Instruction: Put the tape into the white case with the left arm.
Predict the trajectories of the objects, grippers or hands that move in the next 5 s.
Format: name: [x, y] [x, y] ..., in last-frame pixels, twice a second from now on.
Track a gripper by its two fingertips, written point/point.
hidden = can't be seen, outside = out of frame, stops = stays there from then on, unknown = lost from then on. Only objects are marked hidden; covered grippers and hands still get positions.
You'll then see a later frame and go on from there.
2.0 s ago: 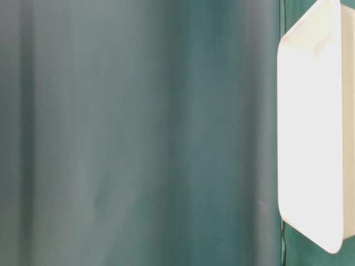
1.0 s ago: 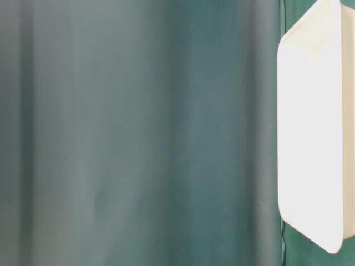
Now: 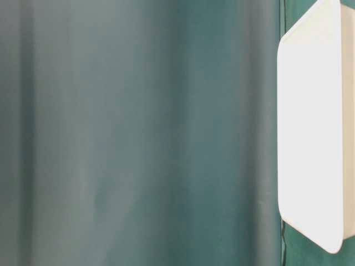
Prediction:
robot's left gripper: outside [220, 252]/outside [236, 246]/outside [257, 259]/outside outside [285, 260]/outside [326, 166]/outside outside outside outside outside

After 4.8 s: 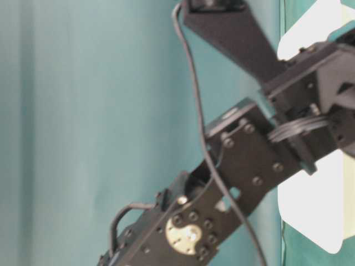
black tape roll: hidden hidden hidden hidden [352, 119] [321, 159] [307, 184] [322, 187] [337, 187] stops
robot's left gripper: outside outside outside outside [339, 97]/[351, 98] [298, 155]/[305, 154] [290, 182]/[295, 180] [293, 190]/[298, 187] [289, 194]/[306, 184] [265, 214]/[278, 210] outside

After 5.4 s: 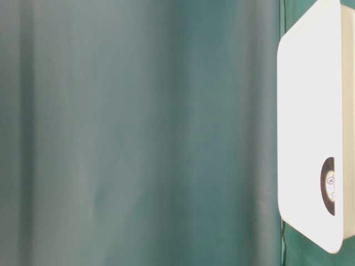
robot's left gripper: outside outside outside outside [315, 180]/[346, 193] [326, 118]/outside [335, 78]/outside outside outside outside outside

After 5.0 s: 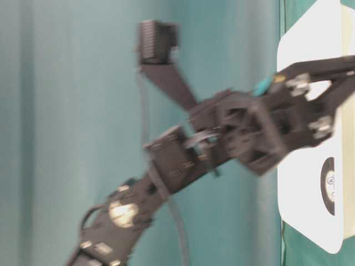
white tape roll: hidden [331, 81] [314, 96] [297, 111] [288, 123] [308, 124] [320, 124] stops
robot's left gripper: outside [305, 81]/[313, 76] [290, 113]/[295, 109] [270, 123]/[274, 118] [271, 127]/[276, 122] [268, 132]/[281, 117] [270, 138]/[284, 125] [253, 174]/[266, 168] [255, 225]/[269, 227] [256, 263]/outside outside

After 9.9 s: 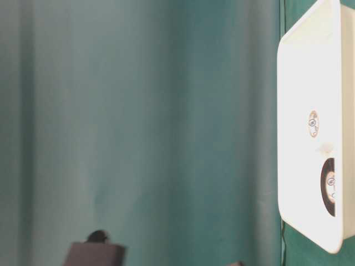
green tape roll: hidden [340, 256] [319, 225] [298, 194] [296, 183] [309, 184] [317, 184] stops
robot's left gripper: outside [314, 247]/[323, 257] [268, 213]/[272, 213] [276, 189]/[280, 188] [276, 186]/[280, 183] [275, 190]/[292, 181] [264, 204]/[280, 198] [261, 247]/[280, 254] outside outside outside

